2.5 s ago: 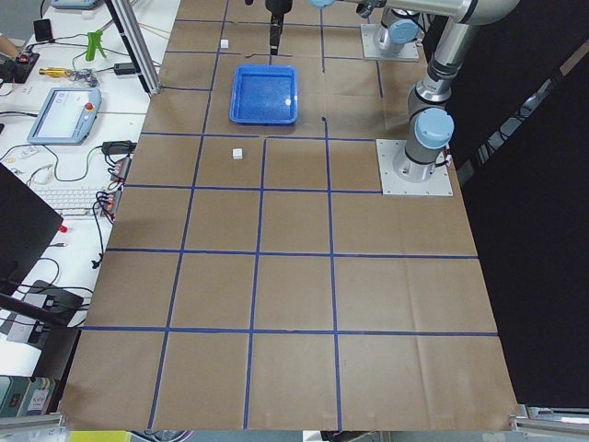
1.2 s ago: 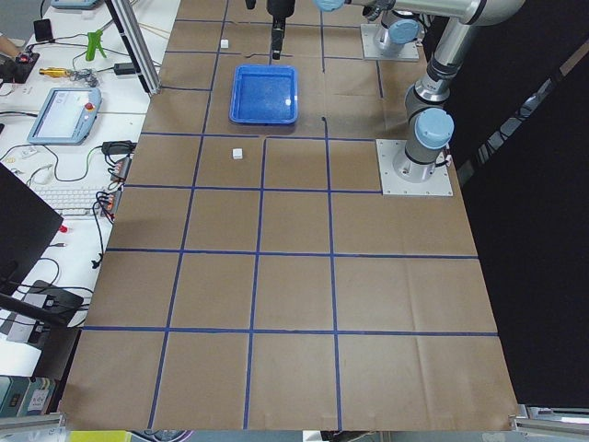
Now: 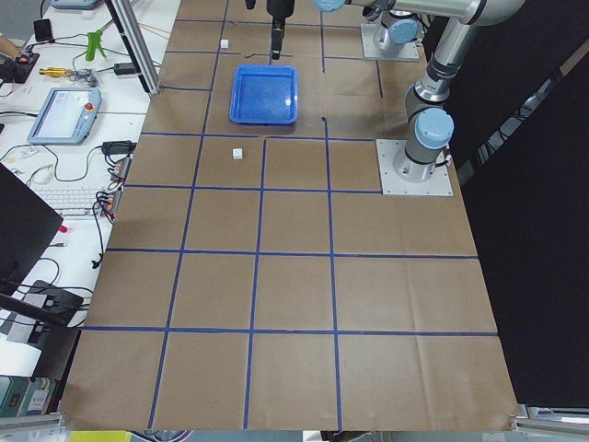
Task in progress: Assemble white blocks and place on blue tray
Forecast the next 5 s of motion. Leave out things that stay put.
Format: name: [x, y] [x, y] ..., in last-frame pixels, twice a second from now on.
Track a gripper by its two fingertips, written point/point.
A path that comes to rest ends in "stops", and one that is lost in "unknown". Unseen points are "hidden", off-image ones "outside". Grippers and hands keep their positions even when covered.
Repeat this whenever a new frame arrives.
small white block: [237, 154] [237, 154] [237, 154] [237, 154] [237, 154] [237, 153] [236, 151] [233, 144] [247, 121] [262, 96] [265, 95]
small white block: [225, 43] hidden hidden hidden [225, 43] [225, 43] [225, 43] [225, 43] [224, 42] [224, 42] [225, 30]
robot's left gripper: [276, 59]/[277, 42] [272, 68]/[274, 51] [249, 110]/[253, 91] [237, 143]/[240, 125] [238, 159]/[240, 141] [241, 162]/[242, 144] [239, 154]/[239, 147] [237, 148]/[238, 141] [249, 110]/[253, 105] [260, 97]/[267, 95] [262, 99]/[270, 99]
robot's right gripper: outside outside [233, 8]/[213, 8] [230, 23]/[211, 23] [230, 34]/[211, 34] [237, 41]/[219, 42] [237, 41]/[219, 41] [235, 42]/[221, 43] [233, 44]/[223, 44] [230, 43]/[223, 43] [228, 29]/[221, 29]

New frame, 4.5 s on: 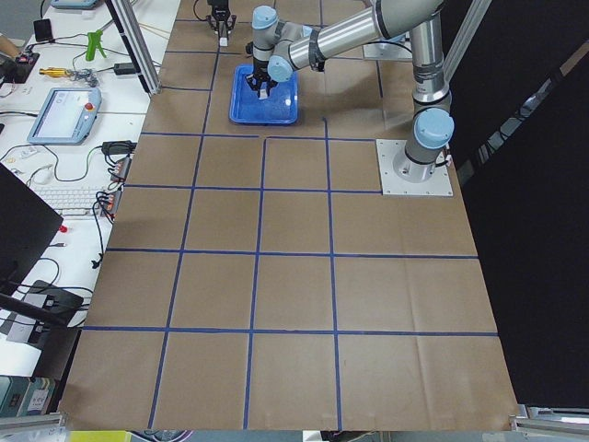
small white block: [224, 41] [225, 29] [225, 21] hidden hidden hidden [258, 48] [259, 61] [261, 74] [262, 87] [263, 90]
robot's left gripper: [260, 97]/[268, 96] [262, 99]/[270, 99] [264, 99]/[272, 99] [262, 100]/[274, 100] [257, 86]/[279, 86] [268, 55]/[292, 54] [274, 54]/[297, 47] [272, 59]/[289, 47] [272, 59]/[277, 42] [277, 62]/[278, 44] [280, 68]/[281, 50]
robot's right gripper: [230, 42]/[223, 42] [228, 28]/[221, 28] [242, 19]/[235, 19] [262, 20]/[254, 21] [265, 24]/[257, 24] [263, 30]/[255, 30] [264, 48]/[256, 47] [264, 69]/[256, 69] [268, 82]/[260, 82] [269, 89]/[261, 88] [270, 91]/[263, 90]

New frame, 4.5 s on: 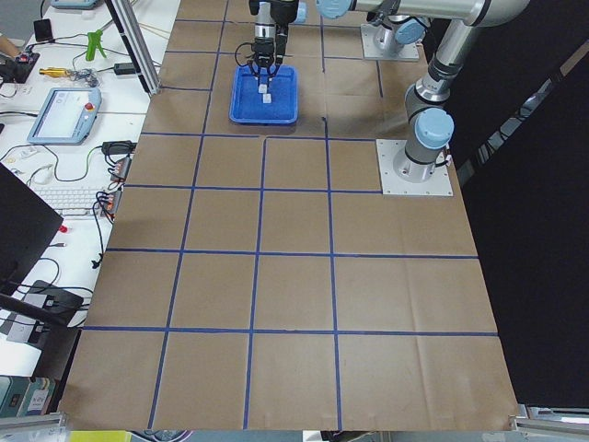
robot's right gripper: [269, 89]/[261, 88] [270, 91]/[263, 90] [271, 91]/[263, 91] [272, 92]/[264, 92] [273, 93]/[265, 92] [273, 93]/[265, 93] [273, 93]/[266, 93] [274, 93]/[266, 93] [274, 93]/[265, 93] [276, 92]/[261, 91] [272, 80]/[252, 77]

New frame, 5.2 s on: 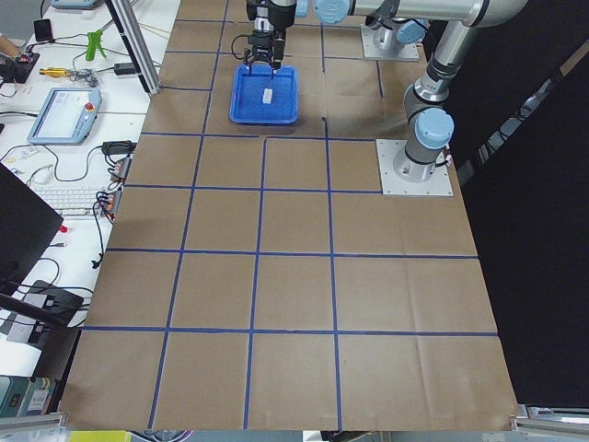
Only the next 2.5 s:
robot's right gripper: [271, 74]/[252, 69] [273, 54]/[260, 45] [275, 31]/[269, 19] [277, 3]/outside outside outside

